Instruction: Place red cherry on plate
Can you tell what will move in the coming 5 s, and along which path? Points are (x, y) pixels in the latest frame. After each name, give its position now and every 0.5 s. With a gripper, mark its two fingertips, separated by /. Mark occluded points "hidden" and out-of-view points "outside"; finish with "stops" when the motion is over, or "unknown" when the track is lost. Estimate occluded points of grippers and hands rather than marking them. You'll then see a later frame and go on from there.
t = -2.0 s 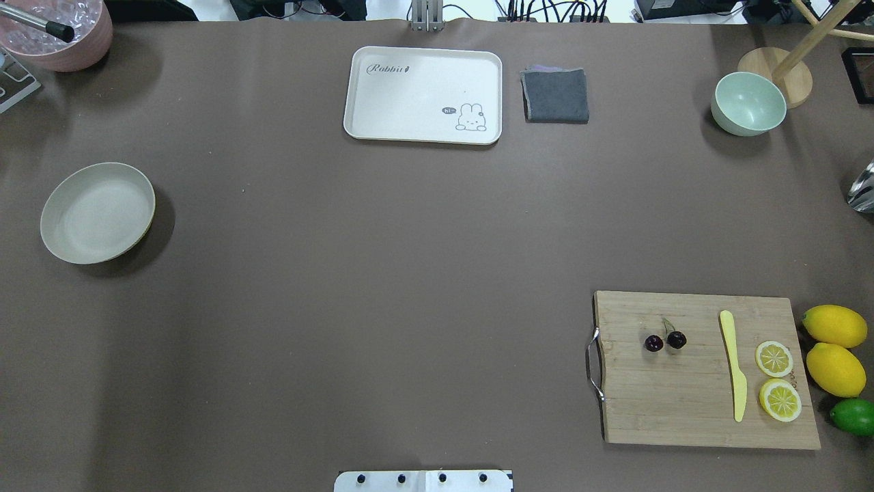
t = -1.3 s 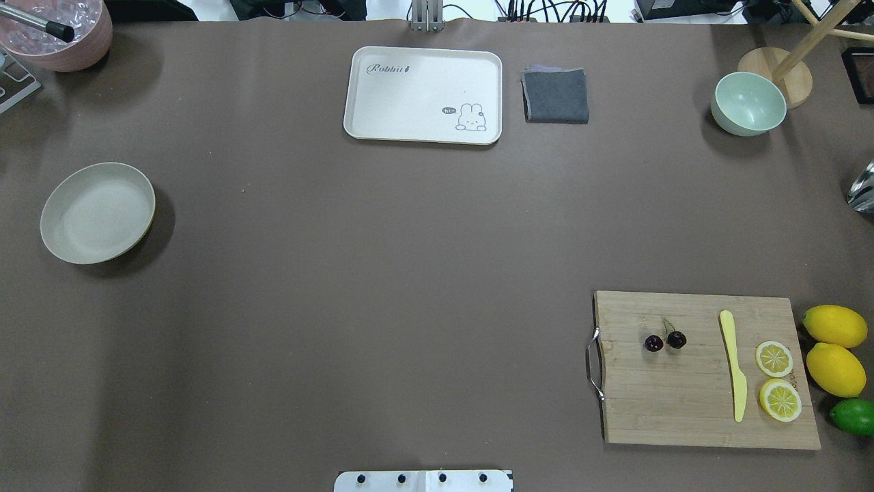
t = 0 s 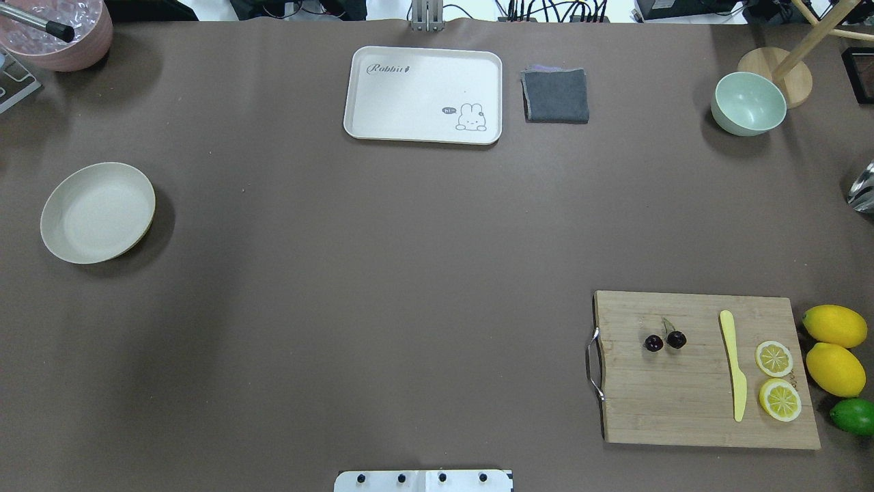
round cream plate: (97, 213) (97, 213) (99, 218) (101, 223) (103, 229) (106, 222) (113, 179) (189, 165) (343, 247) (410, 273) (430, 263)
left gripper: outside (30, 189)/(25, 195) (40, 197)/(35, 204) (52, 207)/(46, 214) (63, 217)/(58, 223) (62, 210)/(57, 216) (60, 172)/(56, 180) (131, 160)/(125, 167) (295, 229)/(289, 241) (371, 254)/(365, 264) (393, 249)/(387, 259)

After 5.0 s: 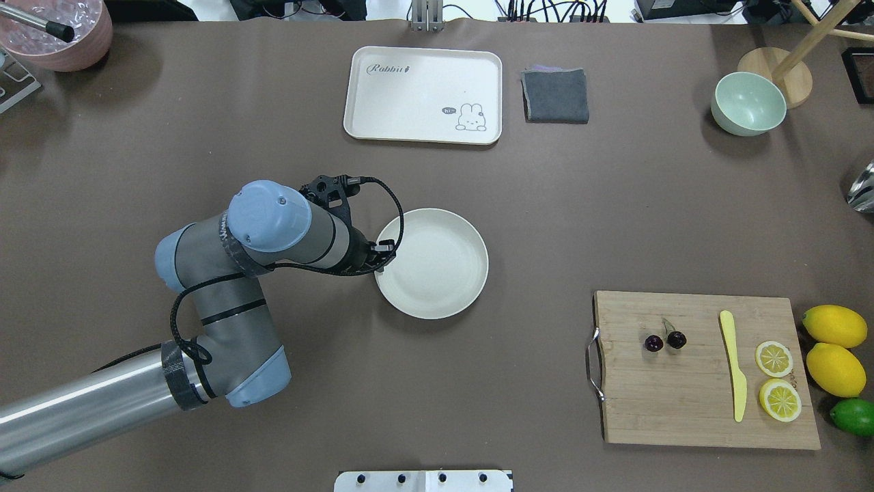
left gripper: (395, 249)/(389, 258) (395, 243)/(390, 256) (318, 192)/(317, 209) (159, 162)/(156, 174) outside outside outside outside outside outside outside
right gripper: outside outside outside outside outside outside outside outside (710, 268)/(721, 256) (681, 293)/(688, 282) (647, 322)/(651, 313)

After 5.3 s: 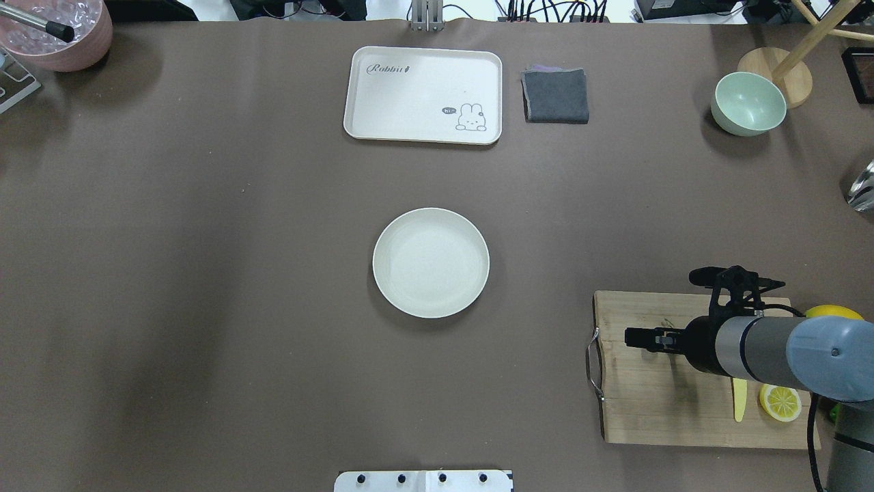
pair of dark red cherries: (665, 340) (665, 340) (665, 340) (665, 340) hidden hidden hidden hidden hidden (615, 268) hidden
right gripper: (625, 340)/(627, 333) (623, 336)/(625, 329) (621, 331)/(622, 325) (619, 327)/(620, 320) (621, 329)/(622, 322) (624, 332)/(625, 325) (626, 334)/(628, 328) (608, 305)/(610, 297) (586, 269)/(587, 259) (550, 245)/(552, 234) (485, 246)/(487, 236)

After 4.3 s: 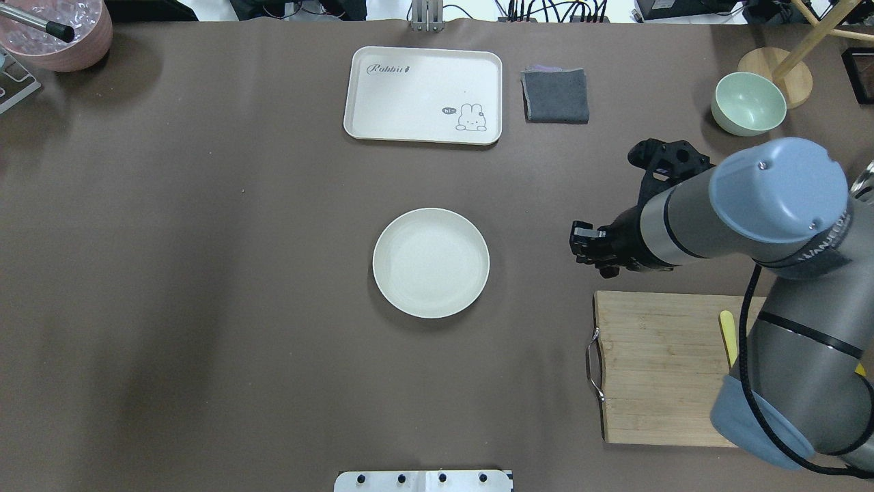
pair of dark red cherries: (615, 268) hidden hidden hidden hidden (437, 283) stops
right gripper: (571, 245)/(572, 234) (505, 246)/(507, 235) (440, 247)/(442, 237) (404, 256)/(406, 247) (400, 273)/(402, 264) (396, 275)/(398, 265) (500, 226)/(507, 219) (636, 195)/(637, 181) (777, 190)/(774, 172) outside outside

